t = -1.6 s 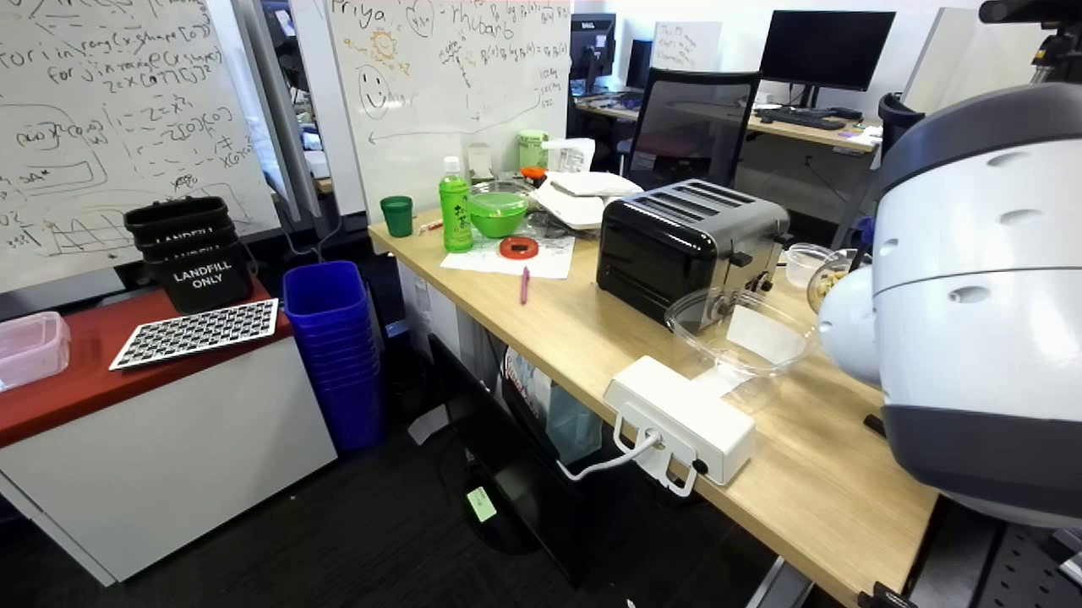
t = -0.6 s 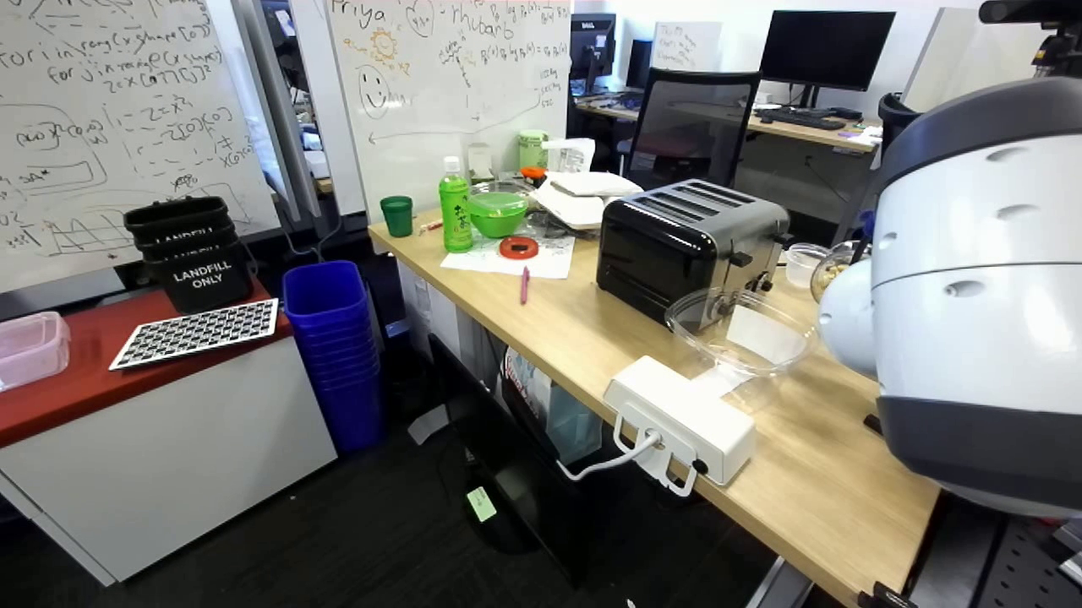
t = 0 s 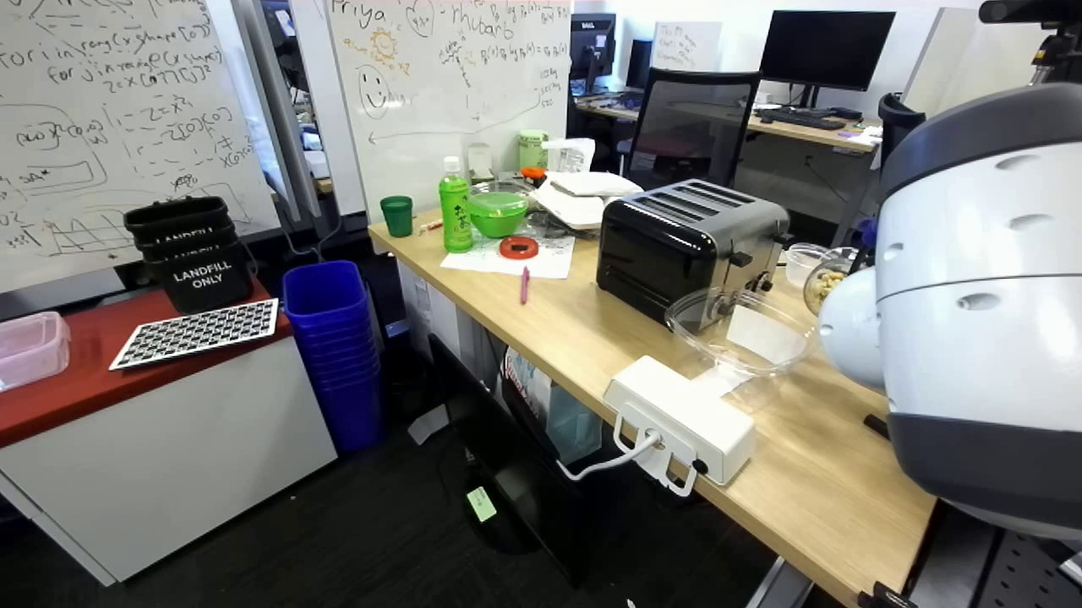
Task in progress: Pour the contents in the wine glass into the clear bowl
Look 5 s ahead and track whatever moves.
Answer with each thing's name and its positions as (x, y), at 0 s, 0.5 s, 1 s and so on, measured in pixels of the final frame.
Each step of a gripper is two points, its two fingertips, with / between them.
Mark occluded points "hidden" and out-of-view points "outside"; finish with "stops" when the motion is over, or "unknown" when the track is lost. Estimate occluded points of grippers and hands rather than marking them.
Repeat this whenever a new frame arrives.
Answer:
clear wine glass: (839, 285) (848, 258) (856, 233) (857, 223) (858, 213) stops
beige snack pieces: (835, 289) (844, 264) (853, 242) (857, 232) (862, 222) stops
gripper: (820, 276)/(824, 268) (822, 261)/(826, 254) (836, 226)/(841, 218) (839, 196)/(845, 187) (831, 191)/(837, 181) (824, 197)/(830, 187) stops

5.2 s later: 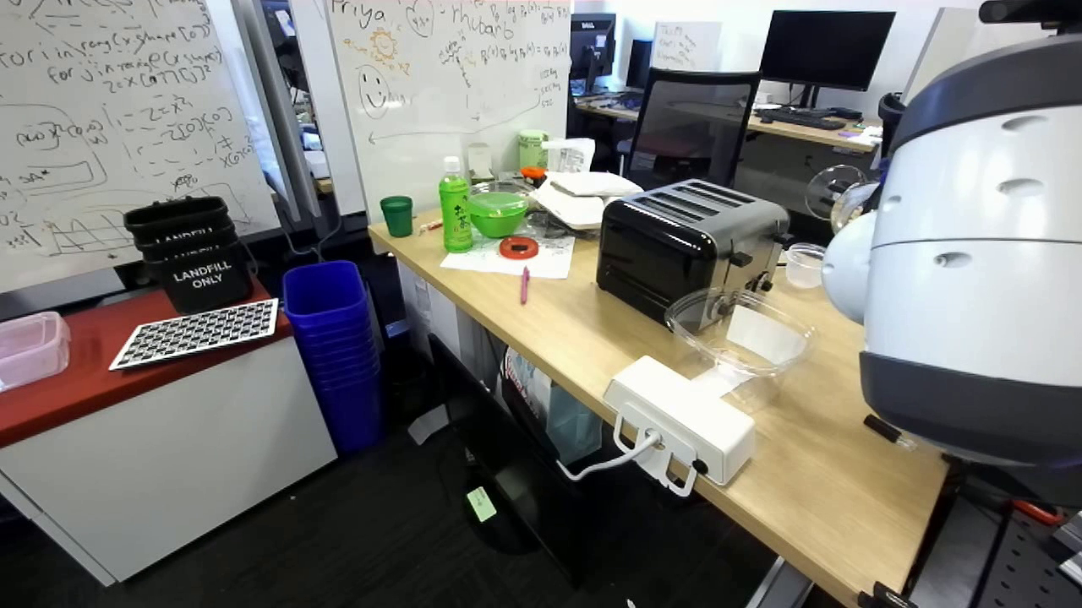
clear wine glass: (855, 209) (816, 222) (808, 202) (807, 187) (815, 187) (822, 179) (826, 178) (823, 200) (819, 217) (816, 251) (828, 284)
beige snack pieces: (861, 220) (811, 234) (795, 218) (780, 220) (761, 263) (720, 382) stops
gripper: (822, 198)/(828, 189) (795, 212)/(800, 204) (804, 175)/(809, 167) (812, 165)/(817, 158) (824, 156)/(829, 149) (831, 138)/(836, 132) (843, 129)/(847, 124) (828, 171)/(832, 165) (833, 199)/(837, 191) (820, 247)/(824, 240) (824, 316)/(829, 309)

